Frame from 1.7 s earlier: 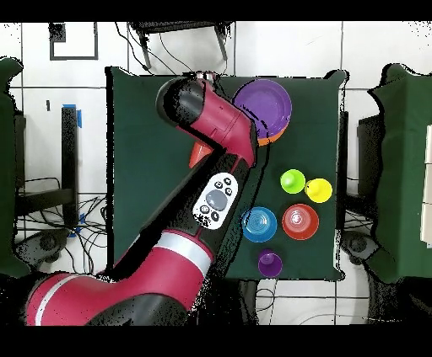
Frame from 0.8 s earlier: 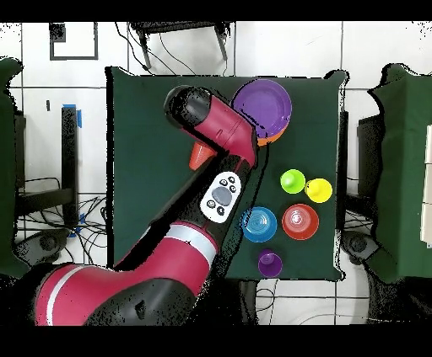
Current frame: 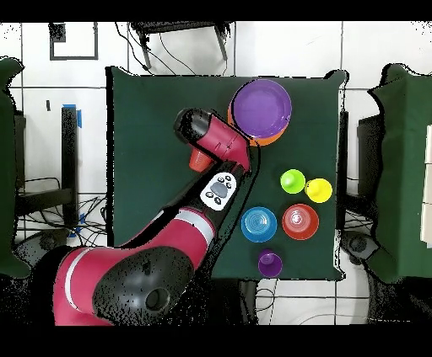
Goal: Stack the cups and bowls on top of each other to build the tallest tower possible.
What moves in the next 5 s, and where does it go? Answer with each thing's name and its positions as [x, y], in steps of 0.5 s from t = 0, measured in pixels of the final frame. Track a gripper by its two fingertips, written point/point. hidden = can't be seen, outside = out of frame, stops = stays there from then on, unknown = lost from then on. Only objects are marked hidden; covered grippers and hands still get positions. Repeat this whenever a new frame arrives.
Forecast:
gripper: [212, 125]/[211, 138] [217, 128]/[216, 140] [224, 125]/[222, 138] [222, 122]/[220, 135] [220, 122]/[217, 135] [220, 142]/[217, 155] [226, 155]/[224, 167] [224, 149]/[221, 162] [221, 138]/[219, 151] [217, 127]/[216, 140] [210, 129]/[209, 142]

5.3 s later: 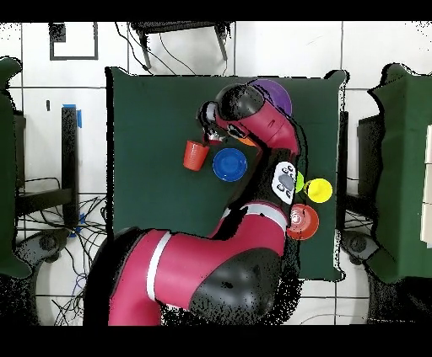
gripper: [208, 129]/[207, 141] [204, 130]/[203, 142] [206, 132]/[204, 144] [208, 131]/[207, 143] [200, 137]/[198, 150] [193, 146]/[191, 158] [193, 145]/[191, 157] [197, 141]/[195, 153] [207, 136]/[205, 148] [207, 137]/[205, 149] [209, 139]/[207, 151]

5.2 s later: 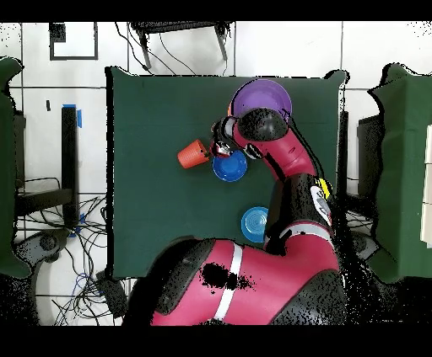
red plastic cup: [193, 154] [193, 154] [193, 154] [189, 160] [175, 163] [176, 158] [184, 156] [194, 147] [206, 143] [212, 142] [213, 141]
gripper: [209, 139]/[206, 151] [218, 143]/[215, 155] [213, 155]/[209, 166] [197, 168]/[195, 179] [190, 173]/[190, 173] [192, 167]/[192, 167] [190, 164]/[190, 164] [188, 158]/[188, 158] [207, 145]/[207, 145] [225, 121]/[227, 134] [228, 105]/[230, 121]

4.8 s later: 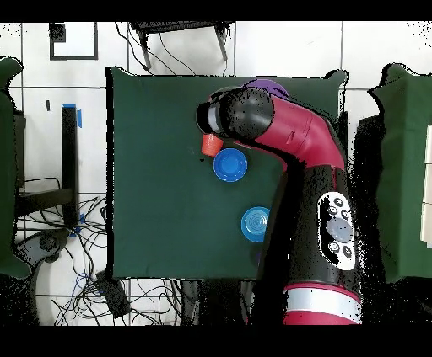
large purple bowl: [262, 108] [262, 108] hidden [262, 108] [261, 108] [261, 108] [263, 106] [273, 103] stops
gripper: [227, 109]/[230, 125] [226, 100]/[229, 116] [222, 97]/[223, 113] [226, 104]/[225, 118] [232, 131]/[231, 144] [230, 137]/[229, 150] [234, 125]/[231, 138] [229, 133]/[226, 145] [224, 137]/[222, 149] stops

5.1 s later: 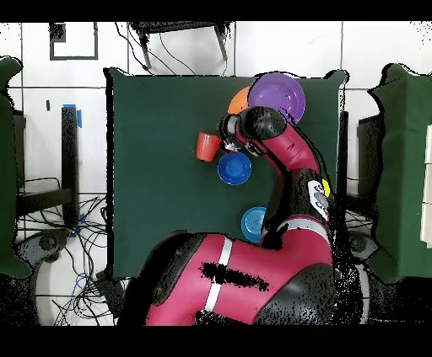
gripper: [224, 135]/[222, 147] [221, 134]/[219, 146] [219, 132]/[217, 144] [217, 132]/[214, 145] [215, 140]/[212, 152] [215, 146]/[213, 159] [214, 149]/[212, 161] [217, 146]/[214, 159] [222, 145]/[219, 157] [232, 144]/[229, 156] [239, 140]/[235, 152]

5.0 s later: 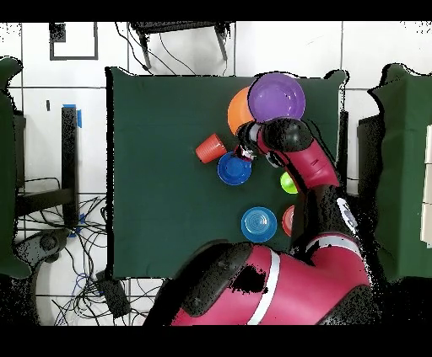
red plastic cup: [211, 148] [211, 148] [206, 146] [205, 144] [205, 145] [202, 145] [196, 143] [196, 133] [193, 125] [167, 129] [157, 140]
gripper: [239, 140]/[235, 152] [233, 140]/[229, 151] [226, 140]/[222, 151] [223, 141]/[219, 152] [220, 139]/[216, 151] [211, 138]/[208, 150] [205, 140]/[203, 147] [207, 142]/[207, 142] [199, 135]/[199, 135] [178, 140]/[178, 140] [164, 152]/[164, 152]

